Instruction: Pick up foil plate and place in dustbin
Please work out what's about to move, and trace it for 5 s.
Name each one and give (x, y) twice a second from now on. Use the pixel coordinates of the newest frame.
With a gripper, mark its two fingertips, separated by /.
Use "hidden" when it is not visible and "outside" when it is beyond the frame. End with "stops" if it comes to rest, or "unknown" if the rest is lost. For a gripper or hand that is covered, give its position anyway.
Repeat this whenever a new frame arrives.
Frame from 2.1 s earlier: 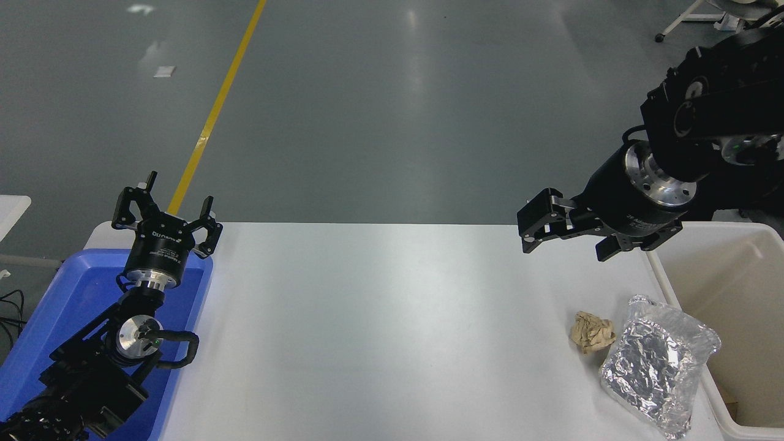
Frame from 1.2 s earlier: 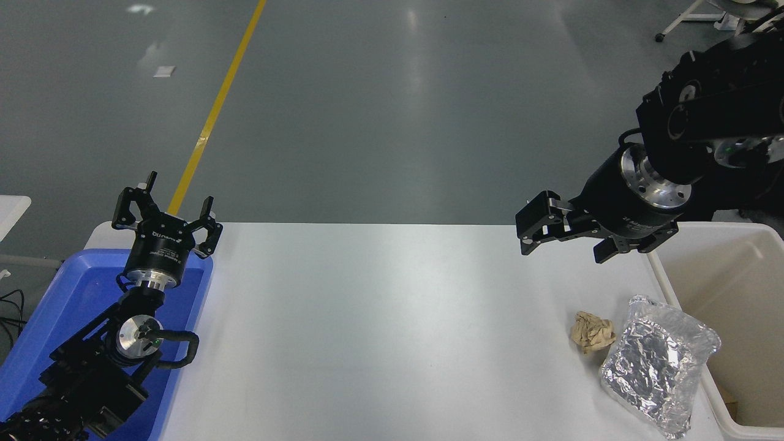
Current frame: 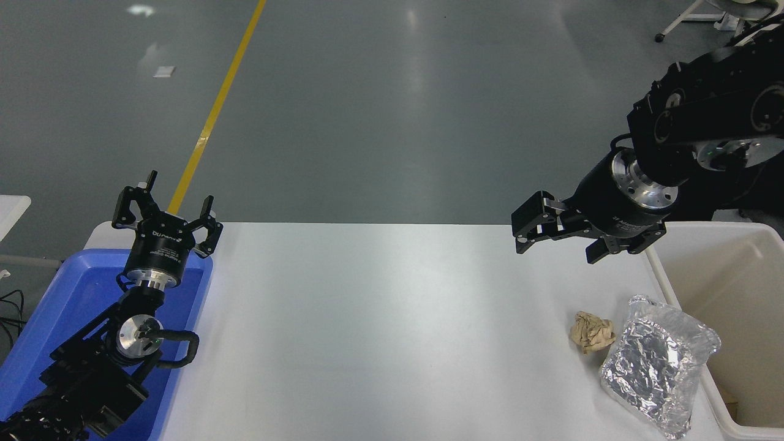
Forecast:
crumpled foil plate: (658, 363) (658, 363) (658, 363) (658, 363) (658, 363) (658, 363) (658, 363) (659, 362) (684, 342) (721, 289) (708, 223)
robot's right gripper: (525, 245)/(590, 255) (520, 260)/(583, 273) (603, 275)/(665, 293) (670, 313)/(735, 338) (687, 345)/(747, 373) (688, 362)/(746, 389) (685, 376)/(710, 389) (684, 389)/(684, 389) (709, 374)/(709, 374) (768, 307)/(768, 307) (747, 239)/(747, 239)

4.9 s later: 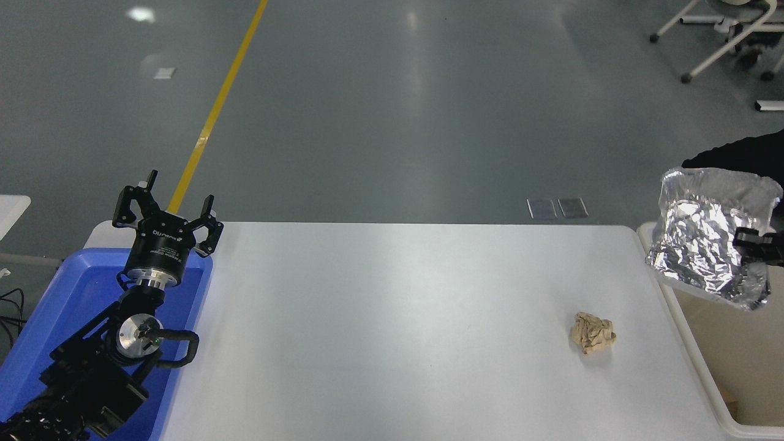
crumpled foil plate: (713, 236) (686, 169) (686, 139) (724, 159) (748, 217) (769, 284) (772, 309) hidden hidden hidden hidden
robot's right gripper: (752, 254)/(752, 254) (725, 183)/(725, 183) (724, 153)/(724, 153) (769, 173)/(769, 173) outside outside outside outside (659, 159)/(699, 189) (545, 166)/(589, 185) (528, 172)/(578, 191)

